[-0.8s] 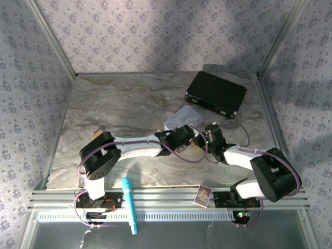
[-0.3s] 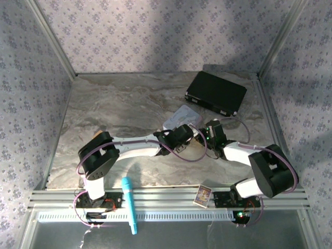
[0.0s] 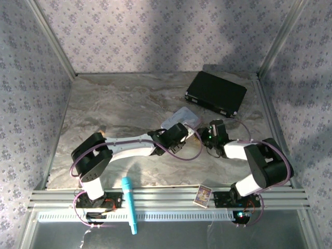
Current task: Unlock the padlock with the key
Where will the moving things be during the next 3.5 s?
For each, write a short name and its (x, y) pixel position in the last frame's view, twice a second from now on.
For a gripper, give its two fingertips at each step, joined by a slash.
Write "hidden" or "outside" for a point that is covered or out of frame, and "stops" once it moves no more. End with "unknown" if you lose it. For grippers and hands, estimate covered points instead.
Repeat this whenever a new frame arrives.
blue and pink tin box: (181, 121) (172, 120) (167, 122) stops
robot's left gripper: (176, 136)/(180, 141) (163, 129)/(170, 135) (153, 126)/(165, 137) (151, 122)/(165, 133) (123, 111)/(143, 113) (97, 118)/(116, 118) (89, 122)/(108, 120) (92, 121)/(110, 119)
robot's right gripper: (196, 133)/(198, 136) (194, 135)/(198, 136) (194, 143)/(201, 143) (190, 140)/(203, 140) (192, 118)/(211, 117) (220, 122)/(240, 123) (229, 123)/(247, 127) (223, 121)/(241, 122)

